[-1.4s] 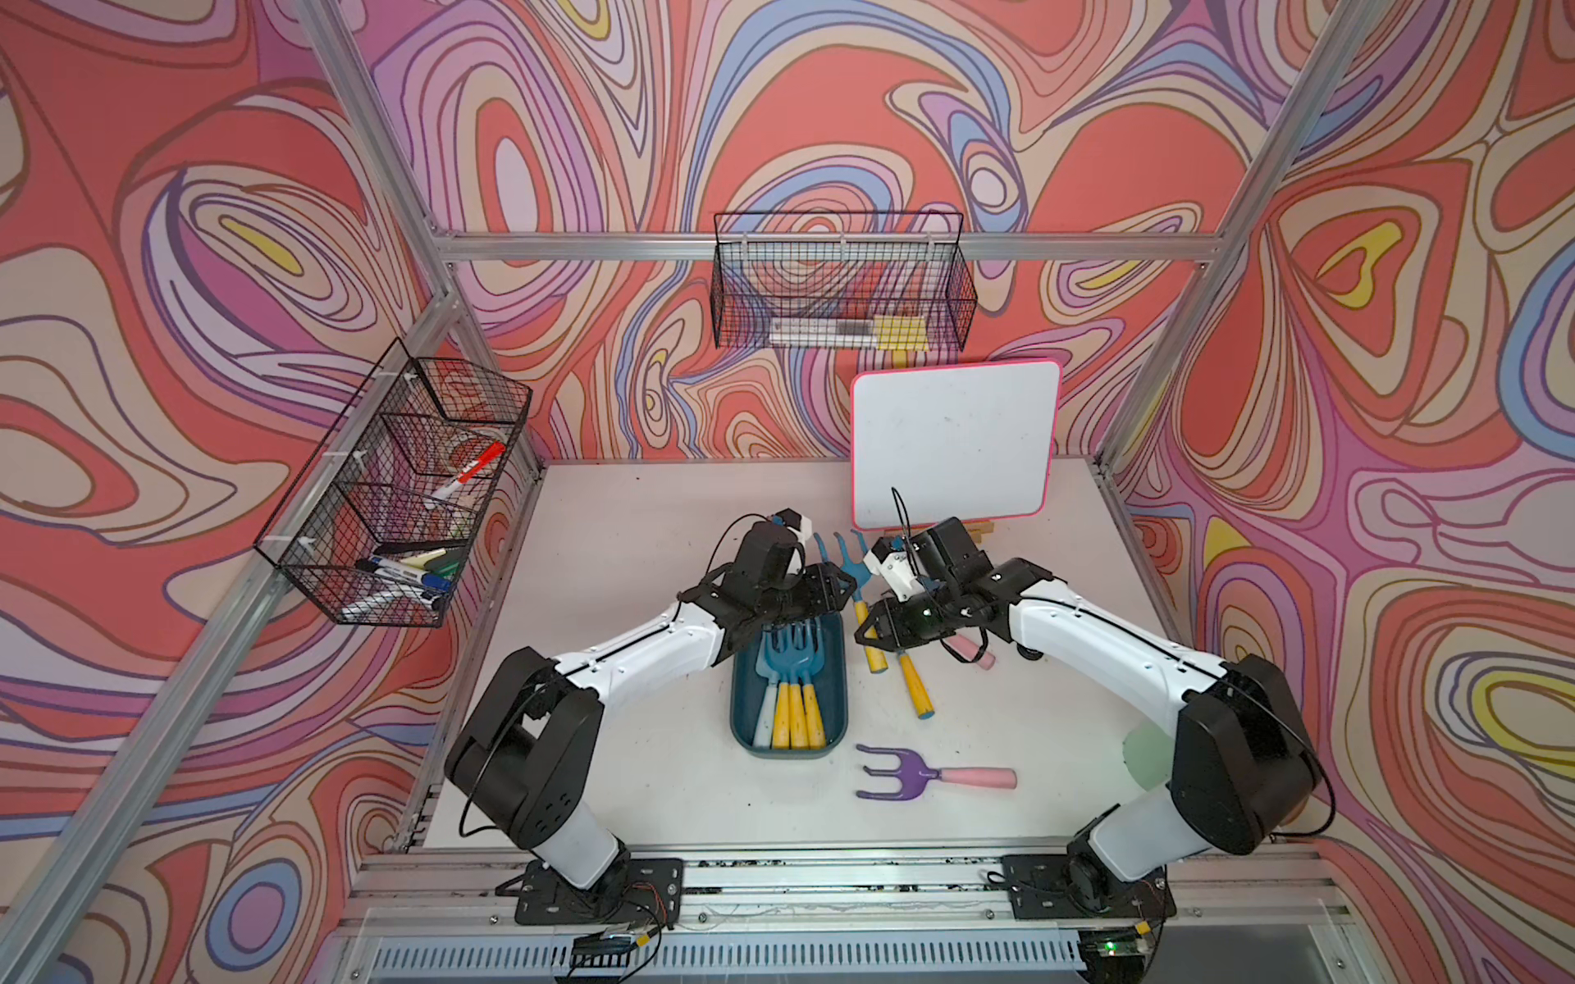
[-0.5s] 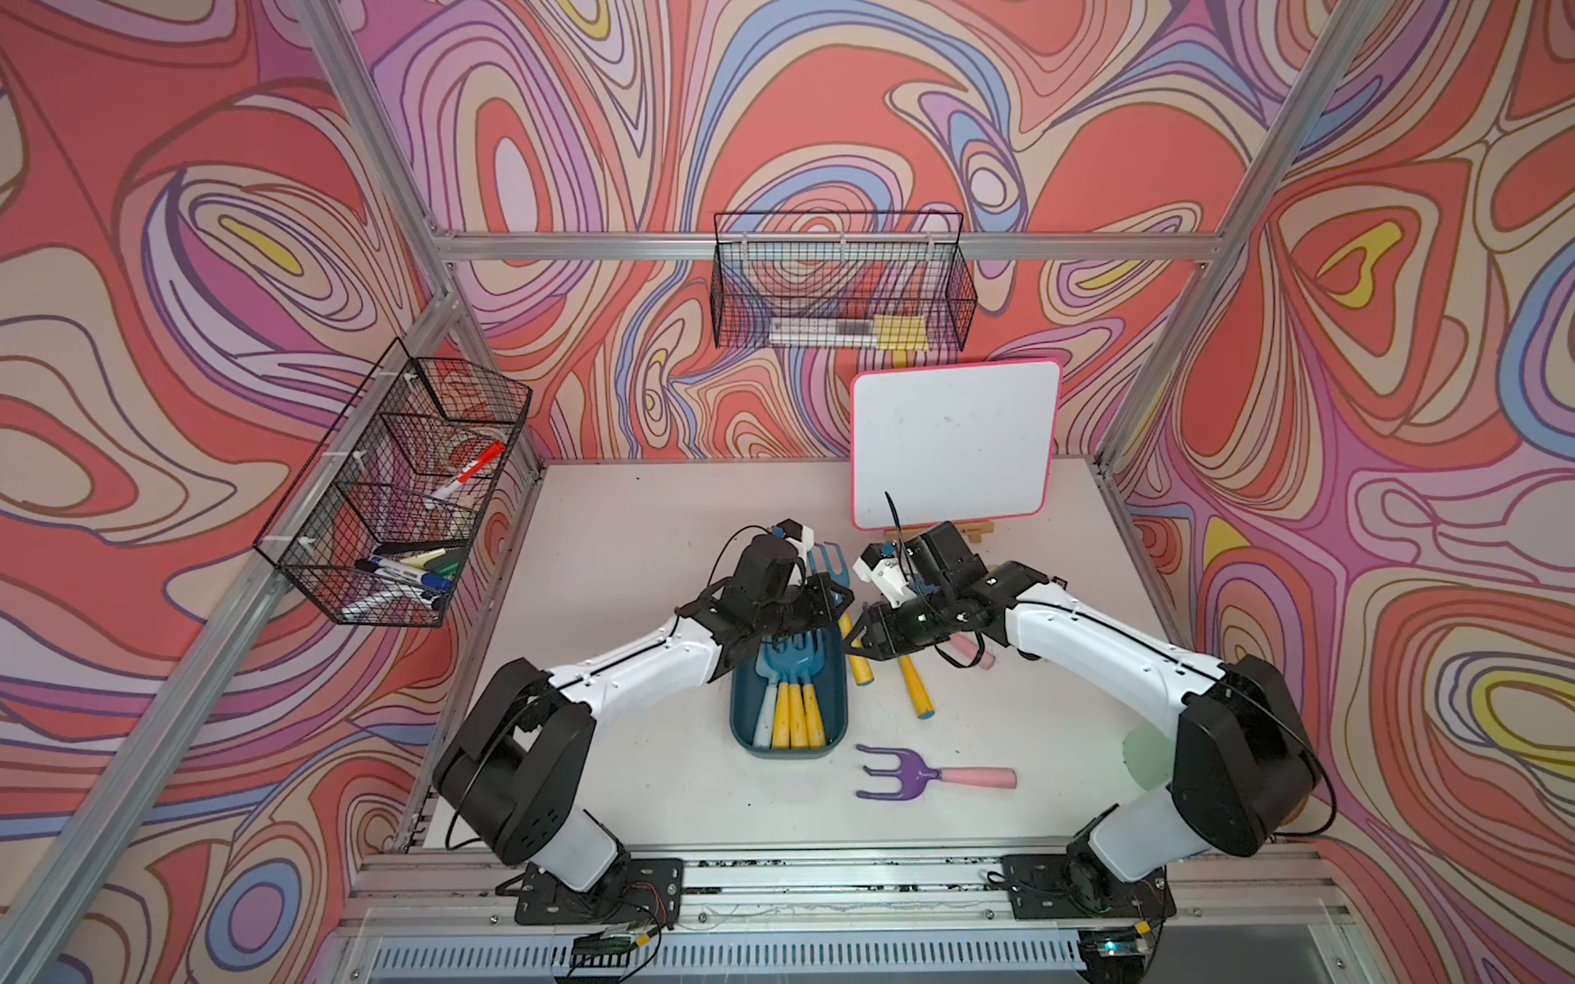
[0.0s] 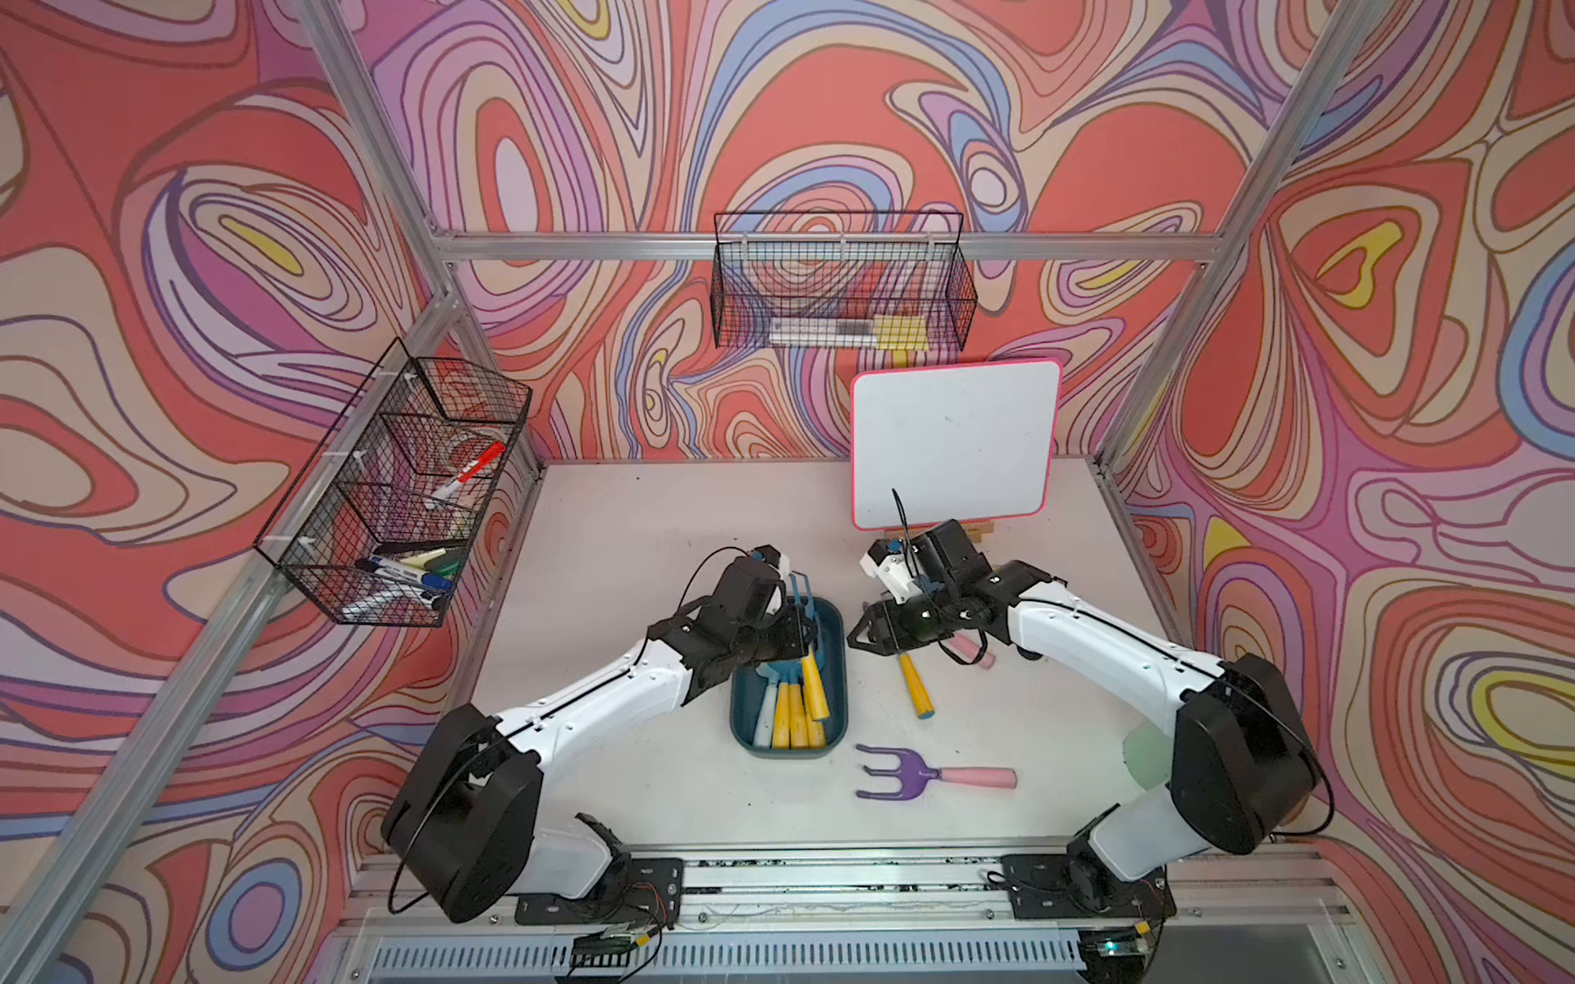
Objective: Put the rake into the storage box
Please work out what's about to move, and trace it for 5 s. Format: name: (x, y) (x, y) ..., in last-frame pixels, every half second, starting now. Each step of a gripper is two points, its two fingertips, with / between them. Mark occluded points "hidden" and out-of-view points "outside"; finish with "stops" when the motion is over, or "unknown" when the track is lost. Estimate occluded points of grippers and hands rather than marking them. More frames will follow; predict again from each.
blue rake with yellow handle: (807, 647) (809, 660) (811, 673) stops
blue rake with yellow handle: (901, 654) (901, 654) (901, 654) (900, 654) (899, 653) (896, 646) (888, 626) (886, 614) (888, 610) (875, 619) (824, 645)
robot's left gripper: (809, 630)/(815, 630) (811, 656)/(817, 656) (816, 671)/(832, 669) (772, 640)/(797, 637) (774, 638)/(798, 636) (780, 636)/(806, 634) (802, 626)/(828, 624) (848, 613)/(874, 612) (872, 607)/(895, 604) (886, 601)/(891, 601) (828, 626)/(834, 626)
robot's right gripper: (850, 642)/(869, 638) (860, 644)/(881, 639) (863, 648)/(884, 644) (869, 645)/(895, 641) (894, 659)/(922, 657) (900, 679)/(911, 678) (890, 641)/(900, 642) (884, 638)/(893, 639) stops

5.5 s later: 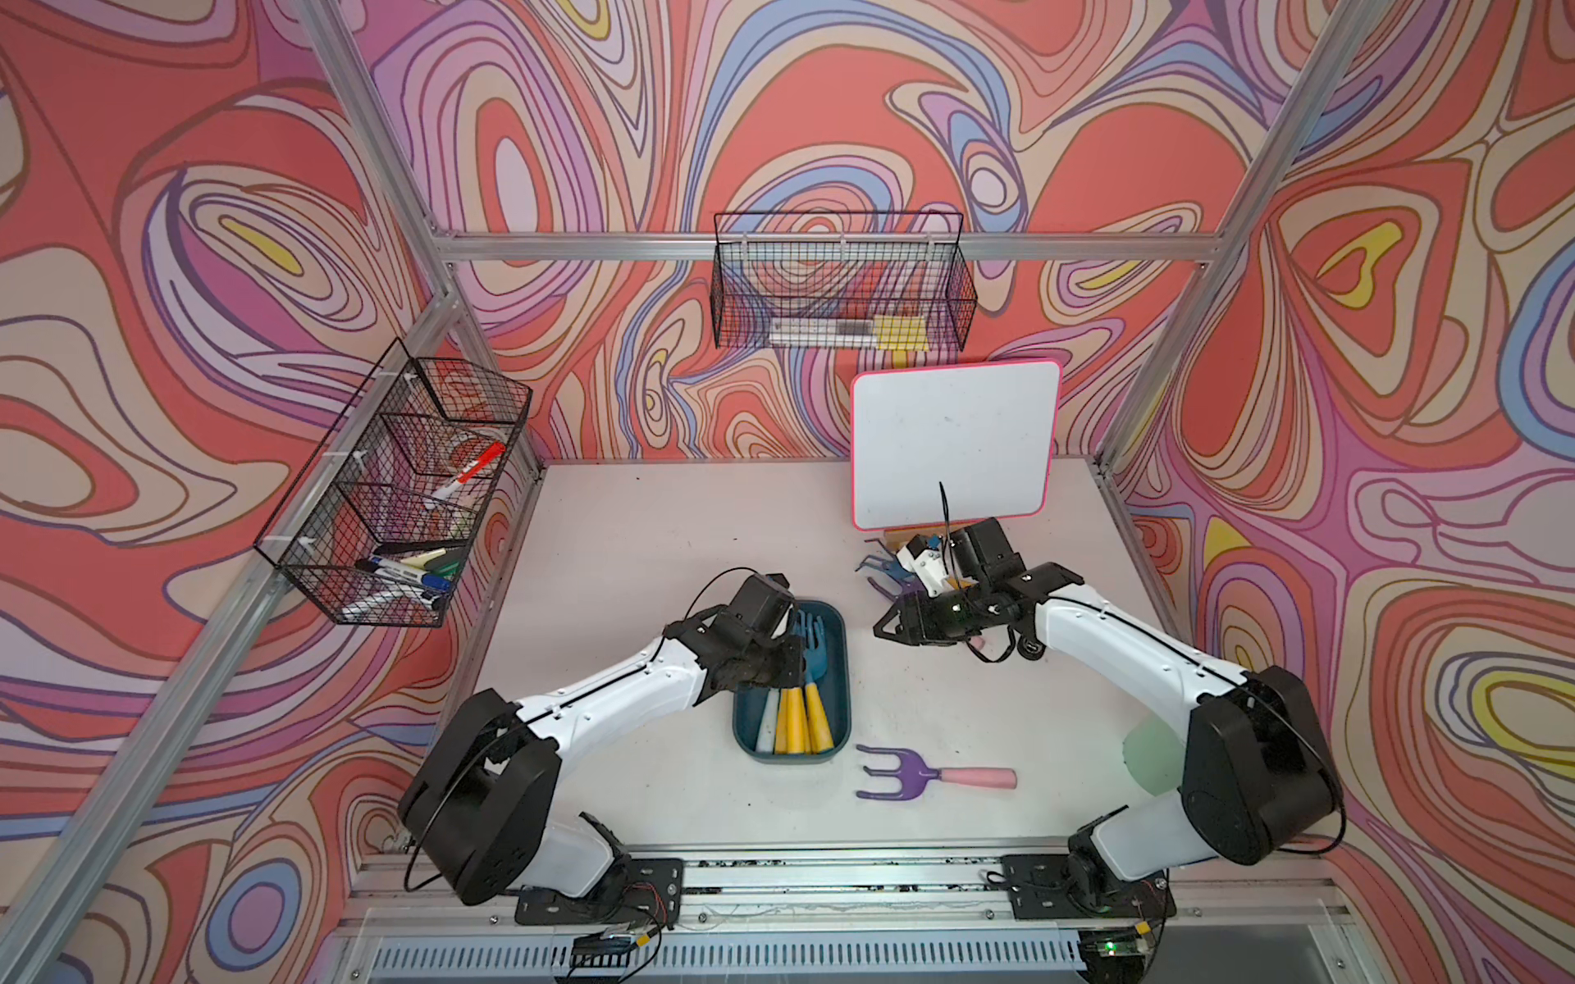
purple rake with pink handle: (928, 613) (928, 613) (928, 613) (928, 611) (928, 609) (928, 615) (924, 625) (899, 615) (883, 618) (832, 646) (790, 676)
blue rake with yellow handle: (920, 576) (920, 576) (920, 576) (920, 575) (926, 569) (950, 551) stops
robot's left gripper: (797, 666)/(803, 666) (788, 674)/(807, 674) (736, 664)/(758, 663) (755, 637)/(777, 635) (770, 636)/(792, 635) (777, 639)/(799, 637) (786, 638)/(809, 636) (857, 615)/(882, 613) (902, 592)/(905, 591) (844, 623)/(849, 623) (795, 661)/(801, 660)
robot's right gripper: (877, 631)/(898, 633) (878, 631)/(899, 632) (880, 631)/(901, 632) (911, 645)/(940, 647) (931, 624)/(966, 626) (925, 644)/(939, 646) (921, 646)/(934, 649) (891, 647)/(903, 648) (884, 641)/(895, 641) (871, 636)/(899, 636) (871, 631)/(900, 631)

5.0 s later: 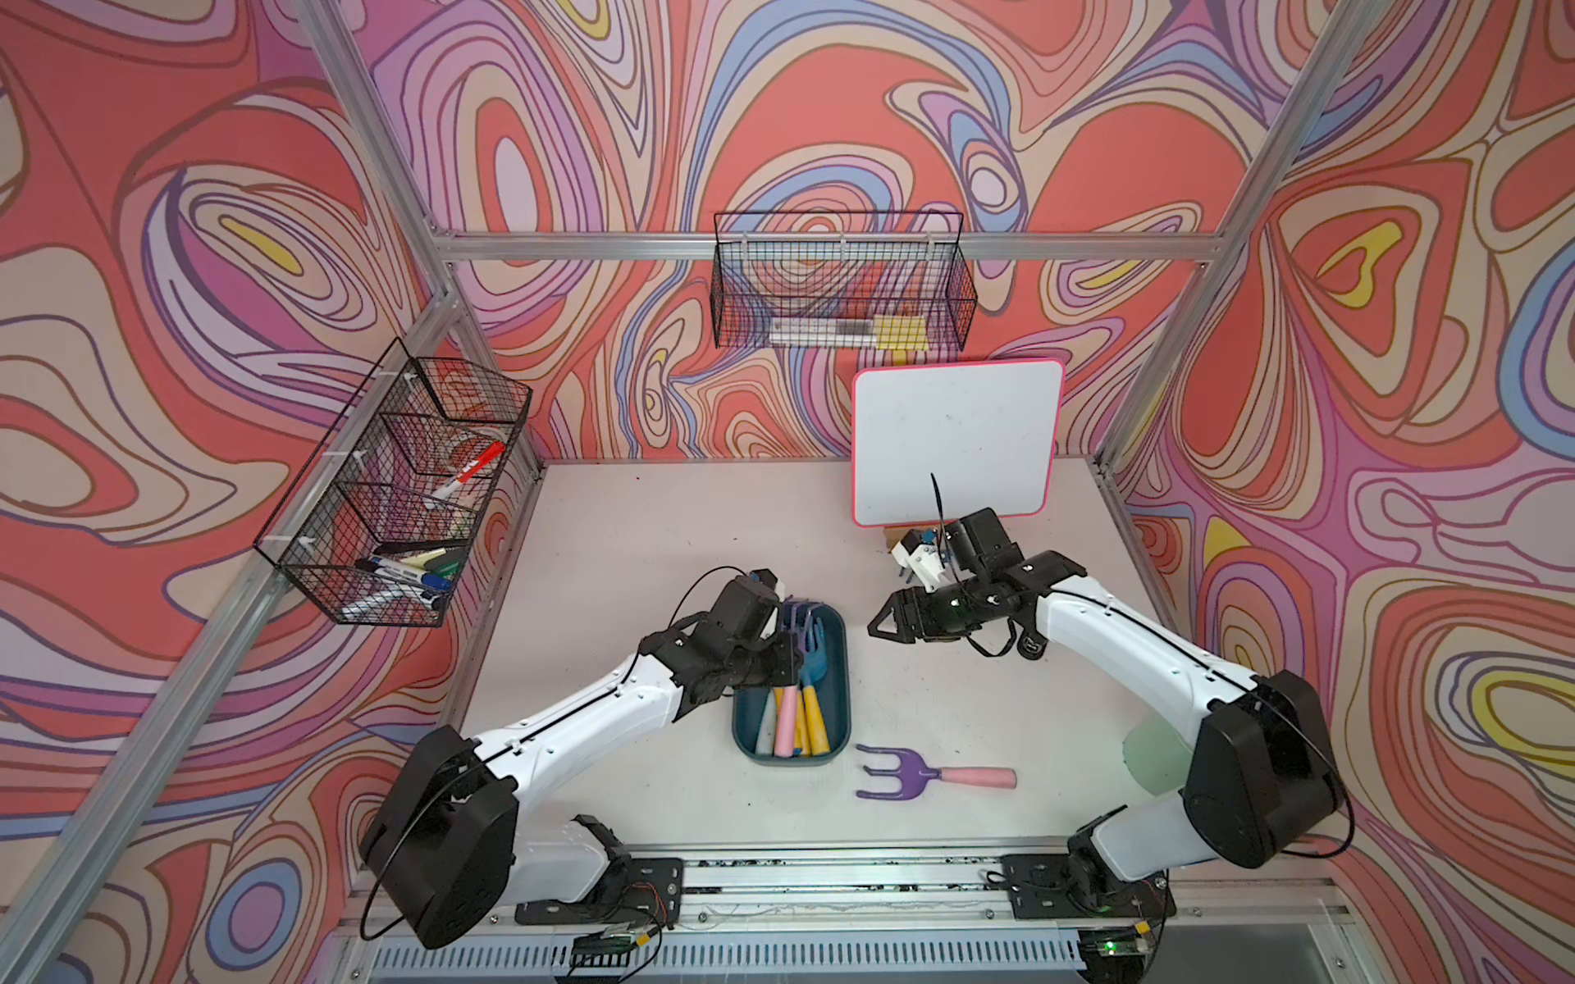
purple rake with pink handle: (790, 676) (753, 696) (746, 689) (744, 692) stops
robot's left gripper: (795, 661)/(801, 660) (756, 670)/(763, 670) (747, 665)/(753, 665) (748, 672)/(754, 672) (741, 671)/(768, 676) (755, 656)/(784, 662) (772, 636)/(801, 641) (758, 637)/(758, 637) (755, 616)/(756, 616) (751, 626)/(752, 626) (773, 647)/(774, 647)

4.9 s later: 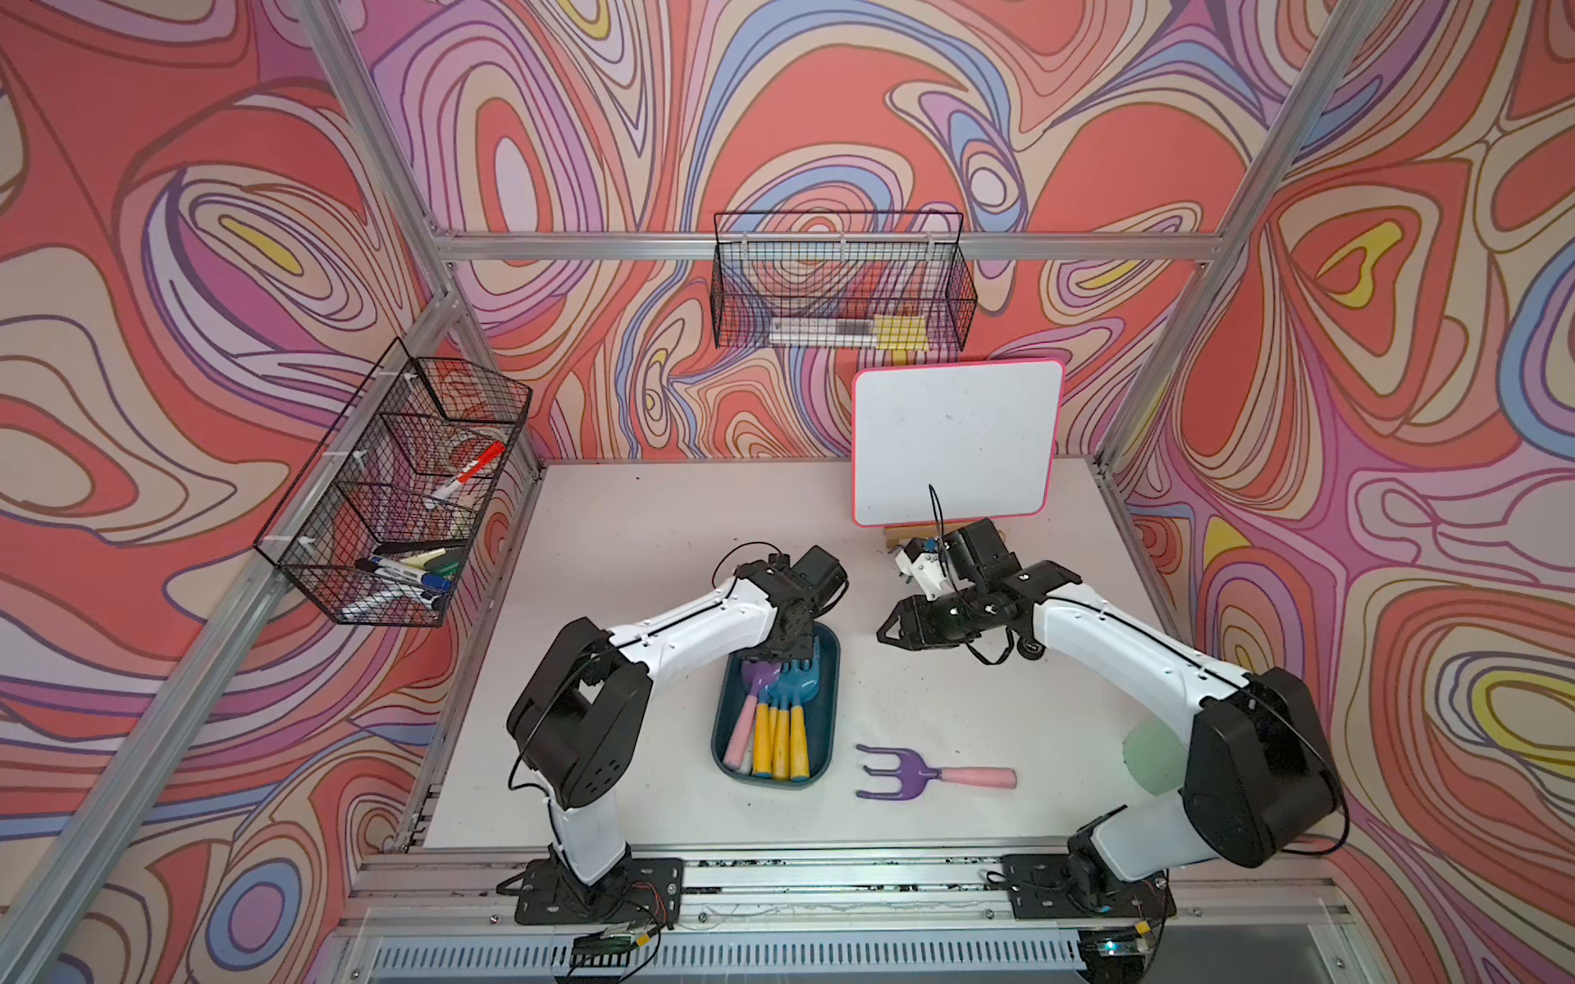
teal storage box: (775, 704) (775, 704) (775, 704) (784, 695) (796, 664) (800, 647) stops
blue rake with yellow handle: (797, 706) (797, 706) (797, 706) (803, 697) (813, 666) (817, 649) stops
blue rake with yellow handle: (795, 706) (795, 706) (795, 706) (801, 697) (811, 666) (815, 649) stops
purple rake with pink handle: (751, 701) (751, 701) (749, 701) (755, 694) (769, 664) (775, 647) stops
purple rake with pink handle: (933, 775) (933, 775) (933, 775) (933, 775) (933, 775) (933, 775) (933, 775) (933, 775) (938, 775) (936, 711) (935, 701)
robot's left gripper: (773, 646)/(774, 646) (761, 613)/(773, 614) (715, 662)/(729, 662) (731, 668)/(733, 668) (747, 629)/(750, 629) (748, 603)/(764, 605) (750, 604)/(768, 604) (756, 598)/(774, 599) stops
robot's right gripper: (880, 637)/(901, 637) (879, 637)/(902, 637) (879, 637)/(902, 637) (879, 637)/(902, 637) (885, 640)/(911, 638) (897, 715)/(929, 707) (926, 774)/(957, 760) (926, 779)/(956, 766) (927, 773)/(955, 764) (905, 665)/(933, 667) (923, 673)/(958, 673)

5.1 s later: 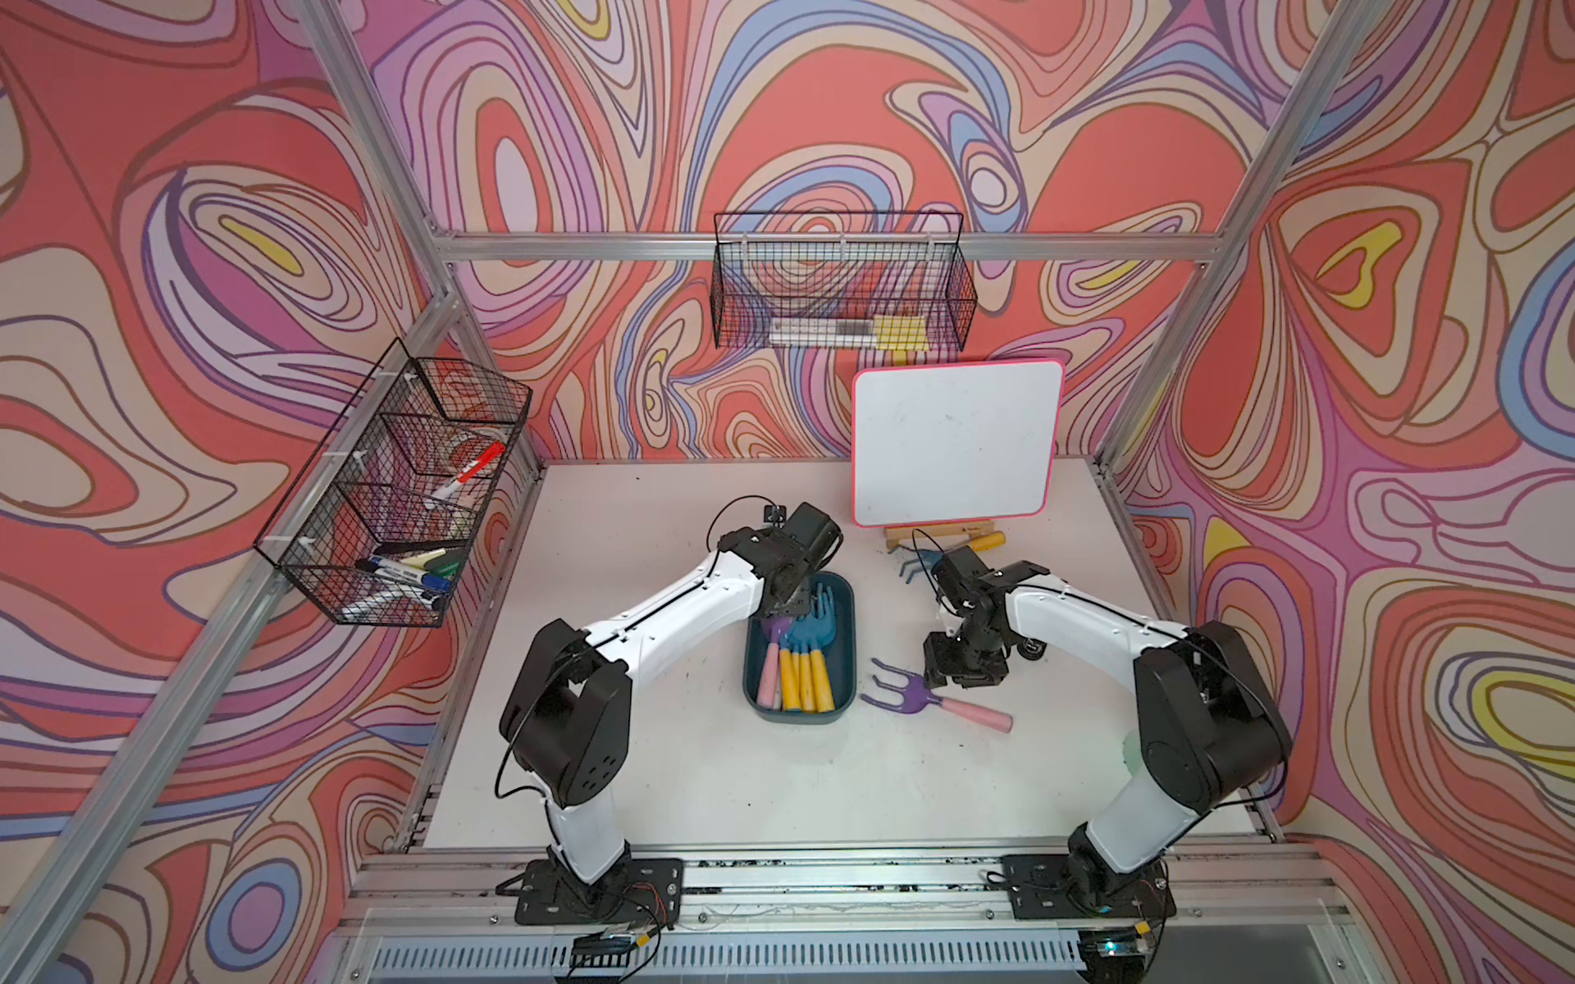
purple rake with pink handle: (935, 701) (937, 704) (940, 708) (936, 636) (916, 617) (913, 617) (911, 620) (911, 620) (874, 621) (804, 629) (774, 642)
robot's left gripper: (761, 595)/(781, 595) (765, 596)/(786, 596) (769, 597)/(790, 598) (834, 595)/(862, 594) (879, 579)/(904, 578) (880, 583)/(905, 582) (876, 569)/(901, 569) (900, 575)/(914, 574) (901, 569)/(903, 569) (804, 561)/(807, 561) (784, 584)/(787, 584)
robot's right gripper: (929, 684)/(964, 685) (941, 726)/(975, 721) (946, 731)/(955, 730) (927, 634)/(936, 637) (906, 623)/(912, 627) stops

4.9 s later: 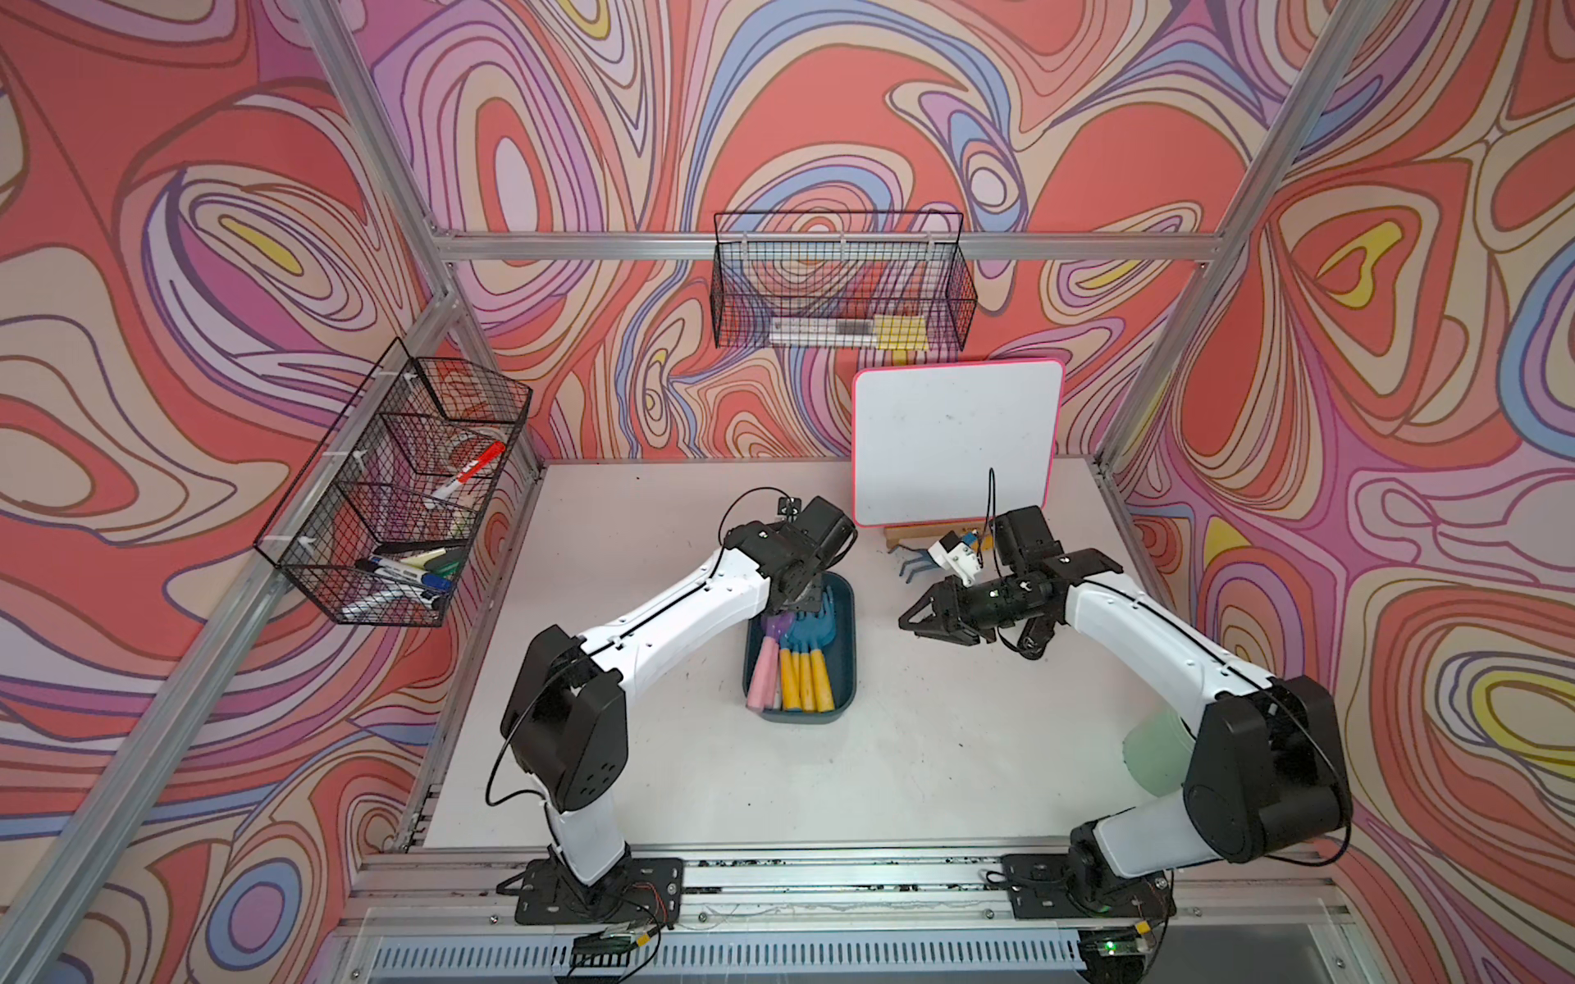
blue rake with yellow handle: (950, 551) (950, 551) (950, 551) (950, 551) (950, 551) (950, 551) (950, 551) (950, 550) (950, 546) (967, 571) (957, 610)
robot's left gripper: (781, 589)/(783, 589) (792, 584)/(794, 584) (790, 589)/(793, 589) (791, 605)/(797, 605) (812, 621)/(826, 622) (807, 597)/(826, 600) (784, 615)/(803, 618) stops
robot's right gripper: (902, 624)/(917, 631) (904, 622)/(918, 630) (904, 624)/(919, 631) (905, 624)/(920, 632) (906, 625)/(921, 632) (935, 594)/(955, 607) (952, 573)/(954, 574) (950, 553)/(952, 555) (953, 535)/(955, 536) (962, 549)/(964, 550) (958, 599)/(961, 601)

